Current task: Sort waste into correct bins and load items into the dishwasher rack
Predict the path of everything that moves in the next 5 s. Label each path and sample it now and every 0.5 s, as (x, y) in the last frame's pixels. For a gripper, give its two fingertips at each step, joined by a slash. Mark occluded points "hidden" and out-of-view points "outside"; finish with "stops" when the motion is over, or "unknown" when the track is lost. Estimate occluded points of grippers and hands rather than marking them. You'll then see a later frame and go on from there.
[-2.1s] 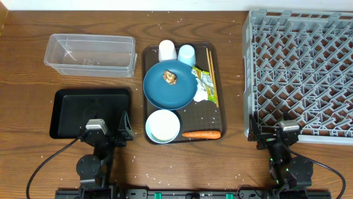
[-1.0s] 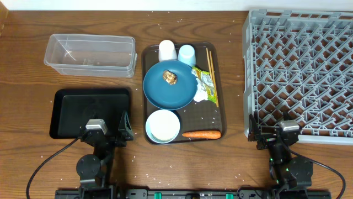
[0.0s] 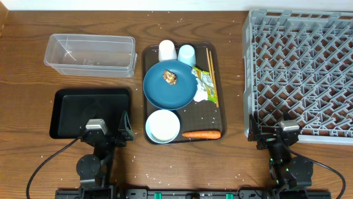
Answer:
robot's left gripper: (98, 112)/(126, 112) (98, 112)/(126, 112) (99, 112)/(126, 112) (139, 120)/(155, 131) (135, 129)/(154, 135) (128, 121)/(154, 125) (140, 112)/(168, 118) (154, 123)/(182, 122) (168, 125)/(195, 126) (171, 125)/(196, 126) (169, 122)/(188, 121)

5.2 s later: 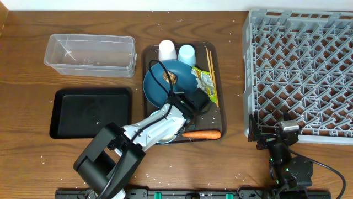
light blue bowl: (163, 127) (162, 126) (162, 125) (161, 124) (158, 122) (147, 116) (123, 106) (108, 98) (110, 96) (108, 97) (99, 100)
white rice: (164, 125) (163, 125) (163, 125) (162, 124) hidden hidden (112, 103) (103, 104) (104, 113) (106, 117) (106, 115)
robot's left gripper: (170, 123)/(186, 122) (173, 124)/(182, 123) (176, 123)/(177, 123) (176, 123)/(176, 123) (175, 121)/(175, 121) (168, 113)/(168, 113) (133, 93)/(134, 93) (114, 85)/(114, 85) (110, 85)/(110, 84) (104, 84)/(104, 84) (94, 86)/(94, 85)

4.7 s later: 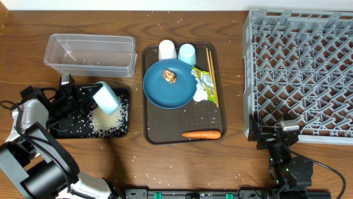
light blue bowl: (106, 98) (94, 101) (94, 101) (94, 102) (92, 101) (99, 103) (95, 115) (98, 120) (125, 127) (141, 126) (158, 125)
robot's left gripper: (101, 85)/(101, 85) (87, 88)/(87, 87) (88, 88)/(88, 88) (92, 91)/(91, 91) (92, 91)/(92, 90) (96, 87)/(96, 87) (101, 103)/(102, 103) (121, 108)/(122, 107) (150, 119)/(151, 119) (174, 122)/(175, 122) (176, 122)/(177, 122)

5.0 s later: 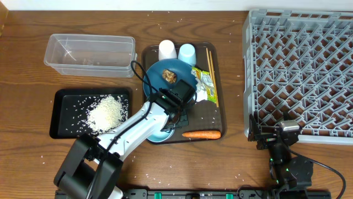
light blue bowl: (158, 125) (158, 126) (159, 127) (159, 127) (159, 127) (159, 127) (159, 127) (159, 127) (158, 130) (156, 133) (155, 134)
dark blue plate: (170, 83) (170, 83) (170, 83) (170, 83) (170, 83) (170, 83) (170, 83) (169, 84) (165, 86) (162, 89) (162, 89)
brown food scrap: (169, 76) (169, 76) (169, 76) (169, 76) hidden (169, 76) (169, 76) (168, 77) (162, 80) (155, 85) (152, 88)
white cup: (167, 51) (167, 51) (167, 51) (167, 51) (167, 51) (167, 51) (167, 51) (167, 51) (165, 53) (162, 56) (162, 56)
crumpled white napkin: (200, 92) (200, 92) (200, 92) (200, 92) (200, 92) (200, 92) (200, 92) (199, 92) (196, 92) (192, 92) hidden
robot's left gripper: (176, 122)/(177, 122) (168, 127)/(178, 126) (172, 118)/(182, 116) (177, 103)/(192, 104) (178, 91)/(195, 97) (179, 99)/(194, 104) (181, 100)/(193, 104) (181, 103)/(191, 107) (184, 103)/(188, 104) (186, 100)/(187, 100) (189, 93)/(190, 93)

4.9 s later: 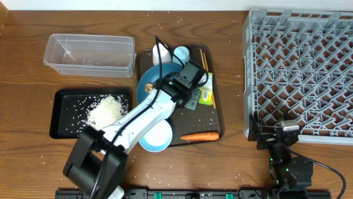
dark blue plate: (163, 90) (160, 85) (134, 89) (107, 91) (100, 93) (95, 95) (95, 95) (109, 93) (140, 88) (158, 84) (160, 84)
brown food scrap: (152, 88) hidden (115, 104) (106, 105) hidden hidden hidden hidden (100, 112) stops
robot's left gripper: (189, 95)/(189, 95) (189, 91)/(189, 91) (160, 77)/(160, 77) (121, 74)/(122, 74) (94, 77)/(94, 77) (86, 78)/(86, 78) (80, 80)/(80, 80) (107, 81)/(107, 81) (160, 85)/(160, 85) (185, 87)/(186, 87) (184, 88)/(184, 88)

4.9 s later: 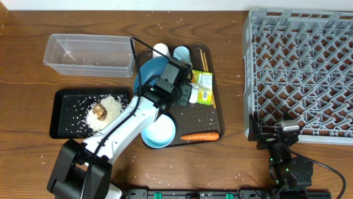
dark blue plate: (159, 84) (163, 86) (166, 87) stops
robot's left gripper: (184, 87)/(184, 87) (181, 87)/(188, 89) (179, 90)/(187, 92) (182, 109)/(205, 118) (195, 125)/(214, 145) (196, 122)/(209, 144) (198, 119)/(208, 138) (198, 124)/(207, 141) (201, 129)/(206, 139) (201, 130)/(206, 138) (202, 130)/(206, 136)

